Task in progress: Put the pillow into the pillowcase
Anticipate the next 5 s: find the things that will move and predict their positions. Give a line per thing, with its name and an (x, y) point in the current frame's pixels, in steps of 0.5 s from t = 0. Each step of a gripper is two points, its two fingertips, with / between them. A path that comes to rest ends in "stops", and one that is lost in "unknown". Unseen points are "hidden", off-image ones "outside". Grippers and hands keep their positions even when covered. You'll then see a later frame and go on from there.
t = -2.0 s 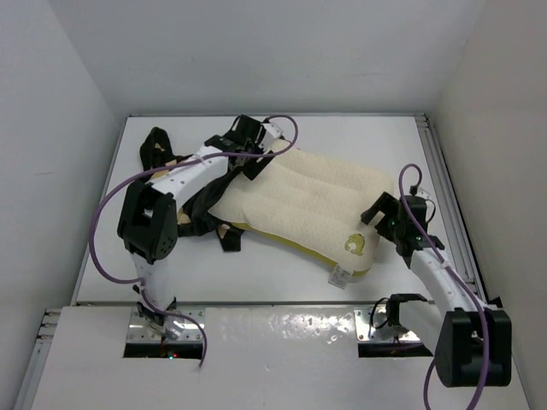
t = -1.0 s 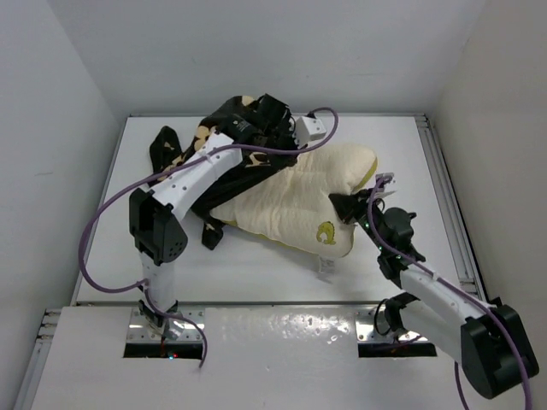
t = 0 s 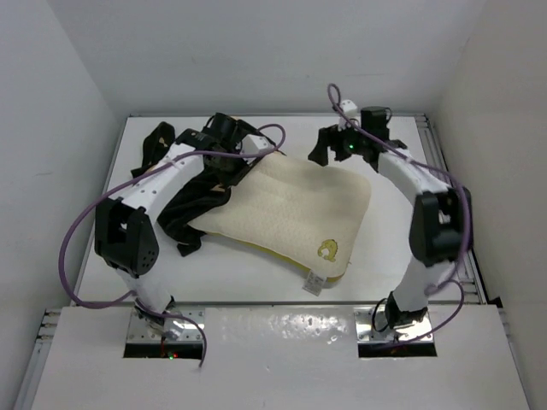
cream pillow with yellow edge: (278, 212) (262, 224) (255, 233) (265, 211) (261, 209) (272, 207) (285, 207) (285, 208) (285, 208) (279, 205) (275, 200)
black pillowcase with tan flowers: (193, 178) (188, 171) (187, 169) (222, 137) (235, 133) (252, 135) (268, 136) (267, 136) (268, 137) (264, 138) (259, 140)
robot's left gripper: (237, 183)/(237, 183) (242, 169)/(247, 174) (246, 171)/(246, 171) (280, 153)/(280, 153) (280, 146)/(280, 146) (288, 183)/(288, 183) (232, 161)/(250, 178) (194, 170)/(210, 174) (198, 158)/(213, 163) (211, 168)/(211, 168) (217, 176)/(217, 176)
robot's right gripper: (310, 156)/(329, 148) (286, 192)/(292, 187) (289, 206)/(290, 206) (290, 164)/(290, 164) (286, 164)/(287, 164) (304, 167)/(305, 167) (318, 183)/(337, 193) (302, 142)/(328, 139) (233, 190)/(257, 177) (231, 195)/(255, 183) (252, 171)/(252, 171)

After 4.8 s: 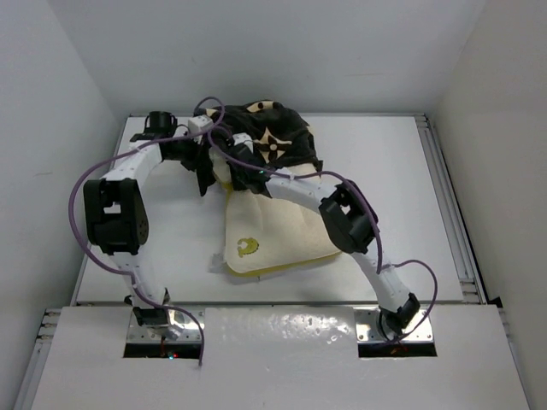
cream pillow with yellow edge: (275, 203) (275, 194) (275, 184) (264, 196) (269, 189) (254, 195) (236, 203) (225, 207) (236, 190) (260, 149) (270, 168)
black pillowcase with tan flowers: (261, 139) (256, 140) (252, 141) (241, 148) (234, 152) (229, 148) (227, 146) (226, 148) (233, 132) (252, 92) (272, 108)
robot's left gripper: (213, 167)/(213, 167) (226, 187)/(226, 187) (227, 199)/(227, 199) (198, 214)/(198, 214) (197, 217)/(197, 217) (197, 216)/(197, 216) (179, 206)/(179, 206) (174, 208)/(174, 208) (175, 216)/(175, 216) (177, 148)/(177, 148) (195, 191)/(195, 191)
robot's right gripper: (239, 179)/(239, 179) (261, 135)/(261, 135) (230, 138)/(255, 143) (318, 152)/(338, 152) (335, 184)/(337, 184) (320, 172)/(334, 177) (266, 230)/(284, 229) (296, 186)/(307, 190) (285, 188)/(285, 188) (311, 122)/(311, 122) (327, 178)/(327, 178)

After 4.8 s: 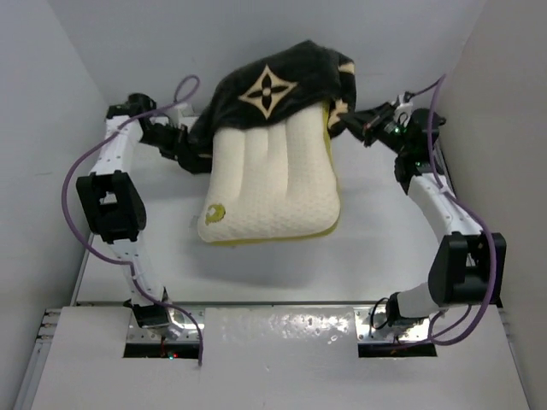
cream pillow with yellow edge: (272, 154) (267, 185) (262, 216) (261, 224) (261, 224) (254, 224) (260, 201) (270, 187) (280, 195) (273, 190) (273, 190)
black pillowcase with tan flowers: (272, 94) (272, 125) (272, 155) (272, 162) (272, 162) (273, 154) (270, 150) (277, 144) (272, 144) (263, 142) (263, 142)
robot's left gripper: (194, 163)/(194, 163) (194, 208)/(194, 208) (171, 161)/(192, 178) (248, 153)/(255, 165) (262, 179)/(268, 201) (268, 189)/(268, 189) (273, 174)/(273, 174) (282, 173)/(282, 173) (283, 189)/(283, 192) (179, 157)/(188, 167) (169, 214)/(167, 233)
robot's right gripper: (338, 116)/(338, 116) (335, 179)/(353, 194) (351, 199)/(378, 207) (340, 228)/(349, 230) (304, 242)/(325, 248) (287, 245)/(301, 249) (295, 179)/(295, 179) (319, 169)/(319, 169) (323, 180)/(324, 181) (317, 186)/(337, 188) (337, 216)/(342, 218)

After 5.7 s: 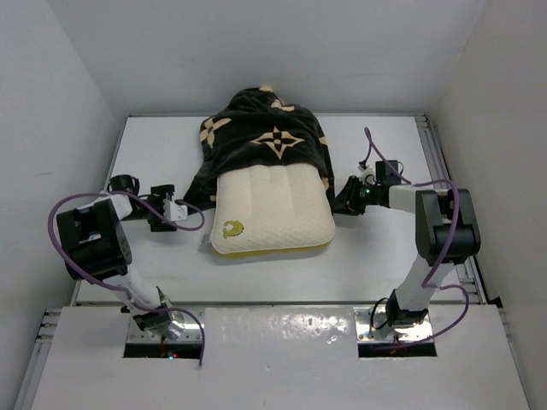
cream pillow with yellow edge: (273, 190) (273, 190) (273, 190) (273, 190) (273, 190) (262, 168) (247, 116) (255, 91) (264, 115) (271, 147) (269, 167)
black pillowcase with tan flowers: (263, 142) (263, 142) (263, 142) (263, 142) (263, 142) (266, 137) (271, 131) (271, 140) (266, 153) (271, 186) (266, 201)
robot's left gripper: (174, 197)/(175, 221) (175, 195)/(174, 220) (176, 208)/(183, 229) (180, 202)/(191, 215) (190, 212)/(190, 212) (196, 208)/(196, 208) (189, 136)/(189, 136) (145, 96)/(145, 96) (138, 51)/(138, 51) (178, 88)/(178, 88) (209, 133)/(209, 133)
robot's right gripper: (328, 207)/(331, 209) (326, 204)/(329, 206) (329, 205)/(332, 207) (343, 214)/(345, 215) (320, 197)/(326, 201) (319, 209)/(319, 209) (335, 69)/(335, 69) (375, 82)/(375, 82) (401, 52)/(401, 52) (368, 114)/(368, 114) (338, 123)/(339, 126)

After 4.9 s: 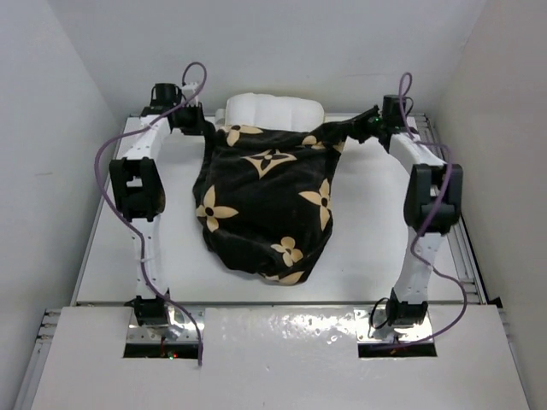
cream pillow with yellow edge: (269, 167) (269, 167) (266, 181) (261, 216) (261, 218) (260, 219) (262, 204) (252, 173) (241, 143) (238, 137) (250, 140)
black pillowcase with tan flowers: (266, 201) (266, 201) (259, 218) (244, 256) (244, 258) (243, 259) (240, 248) (225, 200) (210, 153) (217, 145) (228, 142)
robot's left gripper: (209, 132)/(209, 132) (203, 123)/(221, 122) (236, 143)/(237, 143) (207, 167)/(223, 171) (212, 153)/(216, 172) (238, 168)/(233, 191) (246, 148)/(246, 148) (261, 76)/(261, 76) (263, 35)/(263, 35) (277, 70)/(277, 70) (302, 90)/(302, 90)
robot's right gripper: (339, 123)/(340, 124) (305, 127)/(319, 143) (307, 149)/(307, 149) (320, 202)/(339, 213) (338, 138)/(356, 144) (296, 165)/(308, 169) (300, 151)/(300, 151) (295, 107)/(295, 107) (272, 113)/(272, 113) (260, 137)/(260, 137) (275, 127)/(275, 127)

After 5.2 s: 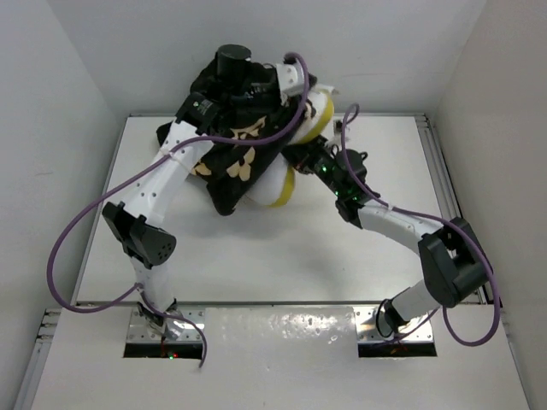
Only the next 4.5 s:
cream pillow with yellow edge: (255, 141) (252, 166) (252, 167) (252, 157) (252, 124) (248, 162) (246, 172) (244, 176) (243, 186) (242, 193)
black pillowcase with tan flowers: (232, 141) (239, 159) (239, 160) (238, 151) (238, 149) (217, 158) (209, 168) (203, 177) (201, 184) (200, 188)
robot's left gripper: (312, 106)/(314, 113) (244, 133)/(245, 134) (245, 197)/(254, 223) (260, 191)/(260, 191) (292, 96)/(292, 96) (255, 70)/(255, 70) (247, 83)/(247, 83) (248, 110)/(248, 110) (259, 136)/(259, 136) (264, 150)/(264, 150)
robot's right gripper: (283, 146)/(283, 146) (292, 188)/(292, 188) (287, 186)/(287, 186) (284, 170)/(284, 170) (267, 67)/(278, 69) (319, 113)/(347, 107) (327, 130)/(349, 122) (306, 121)/(326, 107) (292, 161)/(305, 136) (282, 163)/(295, 142)

